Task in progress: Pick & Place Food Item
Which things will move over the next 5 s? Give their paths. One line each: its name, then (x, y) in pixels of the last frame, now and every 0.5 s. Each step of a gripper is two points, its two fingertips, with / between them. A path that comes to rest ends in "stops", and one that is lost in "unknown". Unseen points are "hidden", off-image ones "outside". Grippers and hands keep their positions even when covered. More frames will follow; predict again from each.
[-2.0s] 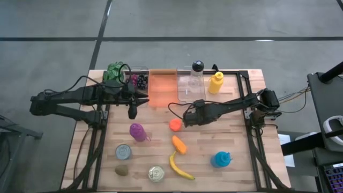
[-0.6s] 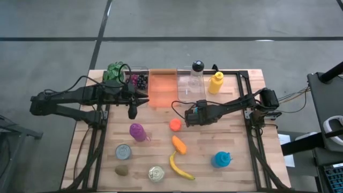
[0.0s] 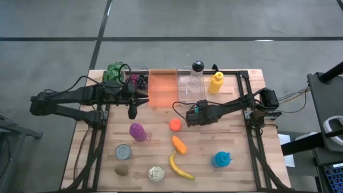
robot's right gripper: (194, 112)/(207, 111) (193, 111)/(204, 109) (196, 111)/(202, 110) (197, 112)/(201, 111) (197, 113)/(200, 112) (196, 115)/(200, 114) (199, 118)/(202, 116) (199, 116)/(202, 114) (199, 117)/(202, 114) stops

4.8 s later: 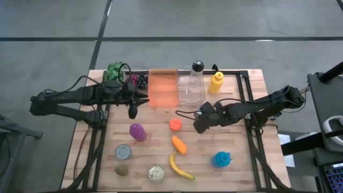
blue-labelled tuna can: (201, 114) (198, 115) (195, 114) (190, 110) (183, 103) (174, 102) (170, 104) stops
robot's left gripper: (149, 97)/(150, 100) (148, 94)/(150, 100) (148, 90)/(151, 100) (149, 88)/(152, 100) (155, 91)/(157, 103) (163, 97)/(164, 108) (165, 100)/(165, 112) (164, 99)/(163, 112) (167, 101)/(167, 113) (167, 103)/(167, 112) (167, 105)/(168, 110)
robot's right gripper: (198, 117)/(201, 115) (195, 120)/(198, 117) (193, 118)/(195, 115) (190, 114)/(192, 110) (182, 105)/(184, 101) (172, 106)/(173, 102) (169, 108)/(170, 103) stops

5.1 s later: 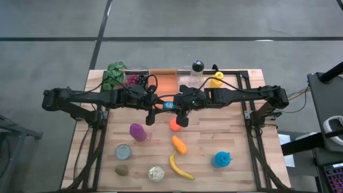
blue-labelled tuna can: (170, 107) (170, 106) (170, 106) (170, 106) (170, 106) (170, 106) (171, 106) (171, 106) (171, 106) (169, 104) (162, 94)
robot's left gripper: (168, 104)/(168, 110) (168, 104)/(168, 109) (168, 104)/(168, 110) (168, 104)/(168, 110) (168, 104)/(168, 110) (168, 104)/(168, 109) (168, 104)/(168, 110) (167, 104)/(167, 110) (167, 104)/(167, 110) (165, 102)/(166, 108) (158, 95)/(160, 99)
robot's right gripper: (169, 110)/(170, 105) (169, 110)/(170, 104) (169, 109)/(170, 104) (169, 109)/(170, 101) (168, 110)/(170, 100) (171, 113)/(172, 101) (172, 113)/(173, 102) (175, 111)/(177, 100) (177, 108)/(179, 97) (180, 102)/(182, 91) (184, 100)/(186, 88)

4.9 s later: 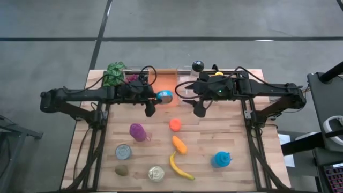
blue-labelled tuna can: (164, 97) (154, 84) (151, 75) hidden hidden hidden hidden (153, 85) (152, 89) hidden (153, 88)
robot's left gripper: (160, 96)/(161, 101) (150, 86)/(154, 88) (147, 79)/(152, 80) (152, 76)/(157, 77) (152, 77)/(157, 77) (152, 80)/(157, 81) (152, 81)/(158, 82) (150, 79)/(159, 81) (149, 71)/(159, 74) (151, 73)/(159, 79) (161, 95)/(166, 104)
robot's right gripper: (184, 100)/(186, 88) (184, 100)/(187, 87) (184, 99)/(186, 87) (184, 97)/(186, 86) (184, 95)/(186, 83) (184, 95)/(186, 83) (184, 95)/(186, 83) (184, 96)/(187, 83) (184, 95)/(187, 84) (189, 94)/(192, 84) (205, 93)/(209, 85)

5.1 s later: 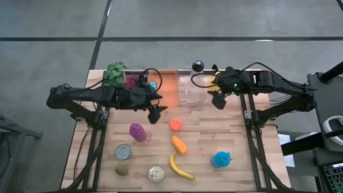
yellow mustard bottle: (215, 83) (215, 83) (215, 83) (215, 83) (215, 83) (215, 83) (217, 82) (220, 80) (223, 79) (223, 83) (235, 90)
robot's right gripper: (208, 91)/(212, 83) (216, 82)/(222, 76) (218, 77)/(223, 73) (218, 76)/(222, 73) (217, 75)/(221, 72) (217, 76)/(220, 74) (218, 75)/(219, 75) (222, 73)/(223, 73) (232, 69)/(233, 68) (230, 61)/(230, 61) (225, 60)/(225, 60)

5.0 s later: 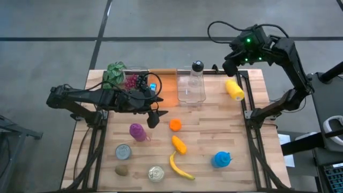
yellow mustard bottle: (235, 90) (234, 98) stops
robot's right gripper: (225, 60)/(225, 60) (227, 61)/(227, 61) (226, 65)/(227, 63) (223, 68)/(230, 64) (226, 75)/(237, 72) (231, 81)/(242, 81) (230, 85)/(241, 87) (229, 89)/(240, 92) (229, 88)/(239, 92) (230, 90)/(238, 92) (231, 91)/(237, 92)

